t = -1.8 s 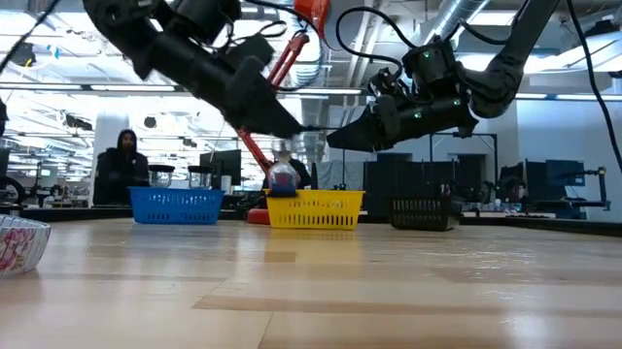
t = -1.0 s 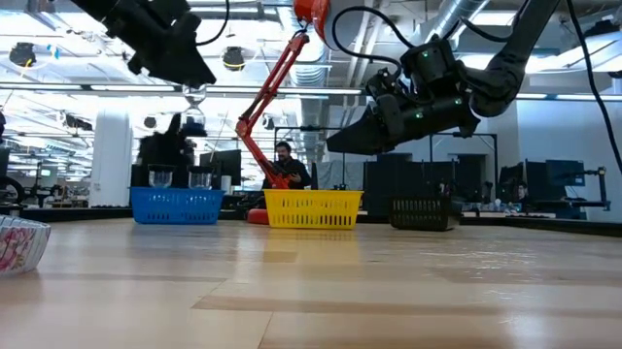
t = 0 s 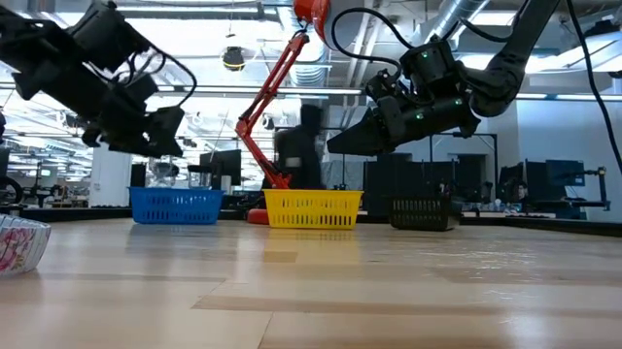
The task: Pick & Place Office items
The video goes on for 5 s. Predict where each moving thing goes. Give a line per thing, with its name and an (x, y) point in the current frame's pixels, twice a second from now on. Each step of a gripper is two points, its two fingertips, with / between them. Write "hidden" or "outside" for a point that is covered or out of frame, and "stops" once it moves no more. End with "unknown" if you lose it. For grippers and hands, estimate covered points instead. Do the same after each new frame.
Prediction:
floral paper cupcake liner: (12, 245) (12, 245) (12, 245) (12, 245) (12, 245) (12, 245) (12, 245) (12, 245) (12, 245) (10, 245) (142, 195)
robot's left gripper: (164, 153)/(182, 152) (163, 165)/(180, 164) (165, 160)/(187, 160) (181, 122)/(200, 119) (212, 81)/(212, 65) (214, 75)/(210, 55) (223, 83)/(220, 65) (256, 54)/(246, 23) (172, 161)/(120, 132) (82, 261)/outside (117, 237)/(113, 238)
robot's right gripper: (326, 144)/(327, 149) (326, 144)/(327, 149) (326, 144)/(327, 149) (331, 157)/(332, 163) (316, 112)/(315, 120) (322, 71)/(310, 83) (421, 69)/(393, 96) (411, 138)/(389, 146) (405, 157)/(387, 163) (400, 162)/(385, 170) (398, 164)/(384, 171)

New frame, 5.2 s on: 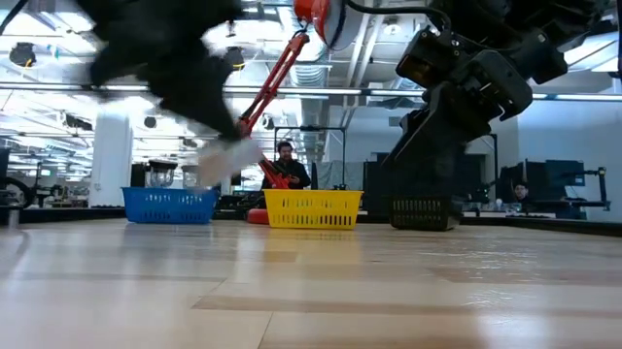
floral paper cupcake liner: (230, 161) (296, 118) (298, 172) (302, 197) stops
robot's left gripper: (250, 148)/(250, 148) (299, 107)/(300, 107) (298, 165)/(300, 166) (295, 165)/(301, 168) (311, 154)/(318, 155) (292, 76)/(295, 69) (218, 85)/(215, 70) (216, 101)/(214, 89) (216, 100)/(215, 88) stops
robot's right gripper: (397, 162)/(383, 170) (395, 161)/(381, 169) (396, 163)/(382, 170) (397, 162)/(384, 171) (396, 162)/(384, 172) (394, 160)/(382, 170) (391, 156)/(380, 167) (391, 155)/(380, 167) (448, 134)/(450, 160) (440, 57)/(436, 98) (441, 91)/(443, 139)

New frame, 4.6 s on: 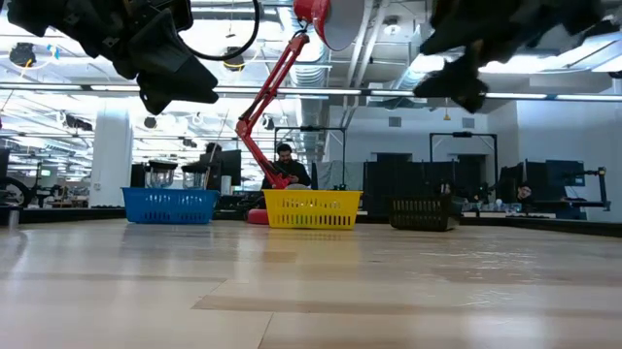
small red block: hidden hidden hidden hidden hidden hidden hidden hidden hidden (484, 152) (424, 172)
robot's left gripper: (218, 98)/(216, 86) (219, 96)/(217, 84) (223, 94)/(220, 83) (248, 98)/(252, 90) (254, 93)/(259, 85) stops
robot's right gripper: (422, 54)/(416, 93) (467, 109)/(476, 157) outside outside outside outside outside outside outside (471, 151)/(472, 141) (415, 175)/(419, 169)

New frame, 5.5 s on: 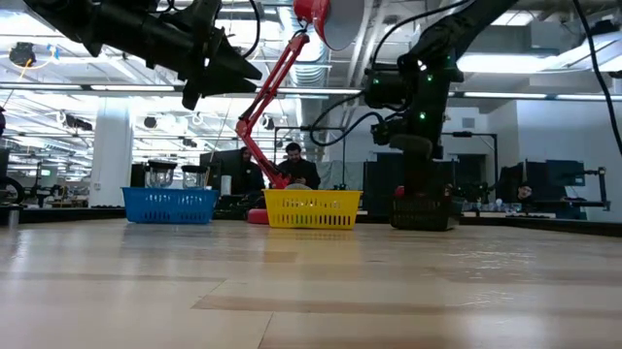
small red block: (415, 196) (417, 208) (420, 219) stops
flat pinkish packet: hidden hidden hidden hidden hidden hidden hidden hidden hidden (141, 127) (237, 86)
robot's left gripper: (257, 87)/(261, 77) (257, 87)/(261, 77) (257, 86)/(261, 77) (259, 81)/(262, 71) (251, 65)/(250, 49) (193, 68)/(189, 38) outside outside outside (153, 130)/(153, 130) (234, 67)/(235, 67)
robot's right gripper: (407, 201)/(411, 200) (412, 202)/(418, 202) (405, 188)/(410, 188) (400, 141)/(402, 146) (378, 103)/(372, 109) (374, 98)/(367, 103) (364, 91)/(362, 94) stops

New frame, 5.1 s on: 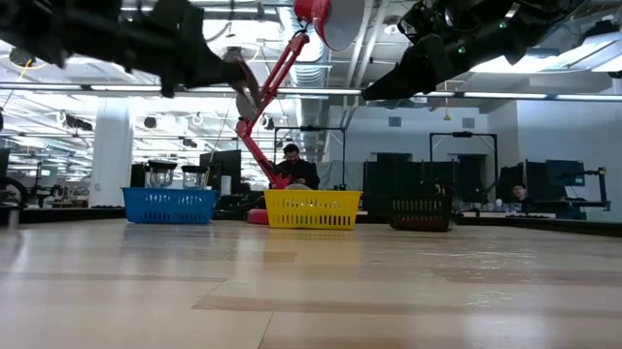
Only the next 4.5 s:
flat pinkish packet: (245, 87) (299, 168) (293, 179) (286, 190) (284, 194) (283, 196) stops
robot's left gripper: (242, 74)/(242, 74) (300, 151)/(300, 151) (289, 166)/(289, 166) (281, 163)/(287, 165) (281, 161)/(289, 163) (263, 57)/(267, 54) (192, 30)/(192, 29) (159, 29)/(159, 29) (159, 28)/(159, 28) (168, 38)/(168, 38)
robot's right gripper: (365, 93)/(363, 97) (352, 116)/(350, 116) (360, 129)/(357, 129) (360, 128)/(357, 128) (359, 127)/(356, 127) (359, 131)/(360, 127) (412, 56)/(410, 67) (465, 46)/(460, 61) (478, 74)/(476, 88) (475, 82)/(473, 96)

